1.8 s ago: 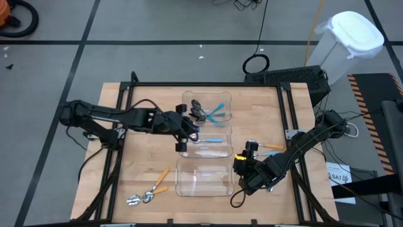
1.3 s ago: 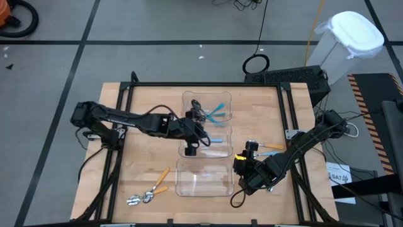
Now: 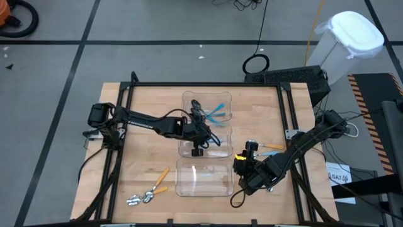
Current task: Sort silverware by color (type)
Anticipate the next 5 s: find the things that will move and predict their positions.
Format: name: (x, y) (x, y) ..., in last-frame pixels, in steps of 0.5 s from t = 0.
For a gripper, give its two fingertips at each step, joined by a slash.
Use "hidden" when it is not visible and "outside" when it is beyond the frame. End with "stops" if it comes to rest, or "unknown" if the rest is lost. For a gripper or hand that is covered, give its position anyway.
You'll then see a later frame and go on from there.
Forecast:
robot's left gripper: (208, 136)/(208, 139) (208, 138)/(209, 140) (209, 139)/(209, 141) (209, 140)/(209, 142) (209, 139)/(209, 143) (205, 141)/(205, 145) (203, 151)/(203, 156) (196, 167)/(195, 172) stops
robot's right gripper: (236, 161)/(237, 154) (236, 161)/(237, 154) (236, 161)/(237, 154) (236, 161)/(237, 154) (236, 161)/(237, 154) (236, 160)/(237, 153) (240, 165)/(242, 158) (255, 159)/(256, 153) (266, 156)/(266, 151) stops

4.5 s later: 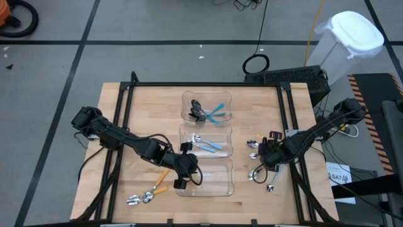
blue-handled metal spoon: (264, 154) (264, 154) (262, 155) (250, 160) (242, 173) (235, 180) (233, 180) (232, 179) stops
robot's left gripper: (198, 167)/(197, 173) (198, 167)/(197, 172) (199, 166)/(198, 171) (200, 167)/(200, 173) (206, 174)/(204, 183) (207, 174)/(204, 186) (214, 178)/(212, 186) (219, 170)/(216, 177) (220, 172)/(217, 177) (219, 174)/(217, 176) (218, 175)/(218, 175)
robot's right gripper: (267, 154)/(268, 147) (265, 156)/(266, 150) (262, 153)/(262, 152) (251, 162)/(251, 161) (237, 174)/(237, 172) (229, 180)/(229, 179) (227, 181)/(227, 180) (225, 178)/(225, 177) (225, 180)/(225, 179) stops

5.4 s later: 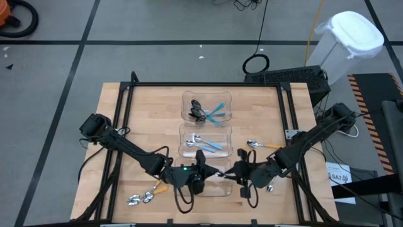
blue-handled metal spoon: (229, 175) (226, 162) (226, 144) (225, 146) (222, 153) (220, 154) (218, 154) (218, 157) (217, 159) (212, 153) (208, 143)
robot's left gripper: (218, 172)/(218, 172) (216, 162)/(216, 162) (214, 139)/(214, 139) (212, 143)/(212, 143) (211, 150)/(211, 150) (207, 151)/(207, 151) (205, 153)/(205, 154) (204, 157)/(204, 161) (189, 162)/(189, 168) (176, 155)/(178, 160) (163, 169)/(164, 174)
robot's right gripper: (224, 177)/(224, 174) (229, 173)/(230, 166) (234, 164)/(239, 156) (234, 158)/(239, 152) (232, 157)/(235, 153) (228, 152)/(230, 149) (229, 151)/(229, 150) (228, 152)/(229, 151) (226, 157)/(227, 155) (222, 151)/(223, 149) (217, 143)/(218, 140)

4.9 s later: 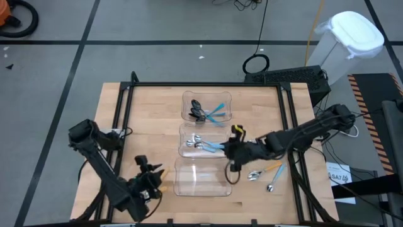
blue-handled metal spoon: (210, 146) (202, 137) (201, 136) (203, 136) (205, 136) (210, 137) (211, 137) stops
robot's left gripper: (162, 164)/(164, 169) (168, 175)/(170, 180) (173, 176)/(174, 181) (177, 174)/(178, 179) (178, 176)/(179, 181) (178, 176)/(179, 181) (178, 176)/(179, 181) (178, 176)/(179, 181) (178, 176)/(179, 181) (177, 176)/(178, 181) (180, 176)/(181, 181)
robot's right gripper: (220, 147)/(220, 144) (212, 140)/(212, 137) (209, 139)/(209, 137) (211, 138)/(211, 136) (211, 139)/(211, 136) (211, 139)/(211, 136) (211, 139)/(212, 136) (213, 139)/(213, 136) (214, 142)/(214, 134) (230, 146)/(232, 138) (250, 159)/(251, 151)

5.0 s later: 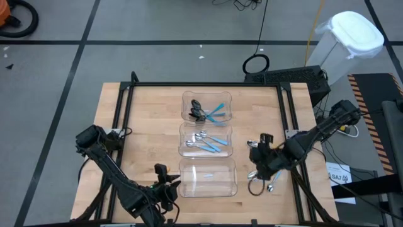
blue-handled metal spoon: (276, 178) (276, 178) (276, 178) (276, 178) (276, 178) (276, 178) (276, 178) (275, 179) (272, 182) (267, 183) (261, 179)
robot's right gripper: (252, 160)/(253, 153) (266, 175)/(265, 167) (273, 179)/(271, 172) (276, 180)/(273, 173) (278, 180)/(275, 173) (278, 180)/(275, 174) (276, 179)/(276, 177) (275, 182)/(274, 182) (273, 188)/(272, 187) (267, 187)/(267, 186) (261, 184)/(261, 183)

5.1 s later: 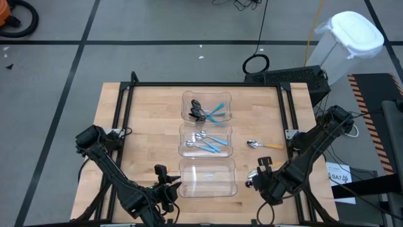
blue-handled metal spoon: (259, 178) (251, 170) (238, 159) (229, 150) (220, 141) (215, 139) (213, 138) (212, 136) stops
robot's right gripper: (260, 183)/(260, 182) (251, 174)/(251, 173) (236, 161)/(236, 160) (223, 151)/(223, 150) (214, 141)/(214, 140) (210, 140)/(210, 139) (210, 139)/(210, 137) stops

